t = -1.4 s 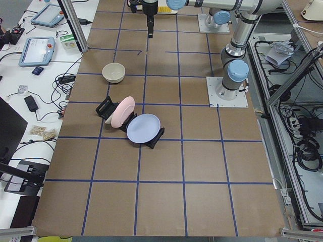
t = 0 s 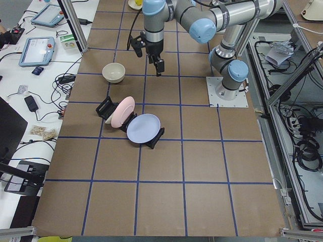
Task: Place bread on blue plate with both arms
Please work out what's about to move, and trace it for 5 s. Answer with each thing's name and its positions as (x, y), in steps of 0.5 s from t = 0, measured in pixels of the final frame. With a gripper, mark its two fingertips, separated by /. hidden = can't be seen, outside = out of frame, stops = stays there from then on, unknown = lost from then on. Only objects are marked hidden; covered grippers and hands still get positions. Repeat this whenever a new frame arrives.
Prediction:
blue plate: (143, 128) (143, 128) (143, 128) (143, 128) (144, 128) (147, 126) (149, 110) (150, 80) (151, 52) (148, 49) (147, 48)
yellow ridged bread: hidden hidden hidden (163, 9) (163, 9) (163, 9) (163, 7) (162, 4) (162, 1) (155, 1) (150, 9)
left gripper: (158, 76)/(161, 72) (158, 98)/(161, 94) (158, 120)/(161, 116) (158, 142)/(161, 138) (159, 141)/(161, 139) (159, 138)/(161, 136) (158, 122)/(160, 120) (156, 92)/(158, 91) (154, 65)/(156, 63) (154, 61)/(154, 60) (150, 59)/(151, 57)
right gripper: outside outside outside (166, 5)/(166, 3) (164, 9)/(164, 7) (164, 10)/(164, 8) (164, 8)/(164, 6) (163, 5)/(163, 3) (163, 2)/(163, 0) (156, 2)/(156, 0) (151, 10)/(151, 8)

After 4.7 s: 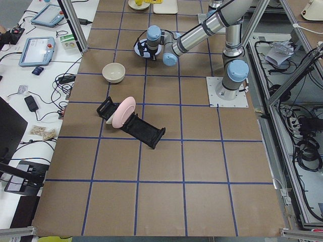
yellow ridged bread: (153, 1) (148, 12) (146, 24) (147, 36) (148, 45) (148, 48) stops
left gripper: (153, 60)/(154, 58) (149, 59)/(150, 56) (147, 53)/(148, 50) (147, 44)/(148, 42) (149, 39)/(149, 37) stops
right gripper: (154, 2)/(154, 0) (149, 14)/(149, 11) (147, 26)/(147, 23) (148, 38)/(148, 35) (148, 46)/(148, 43) (149, 48)/(149, 46) outside outside outside outside outside

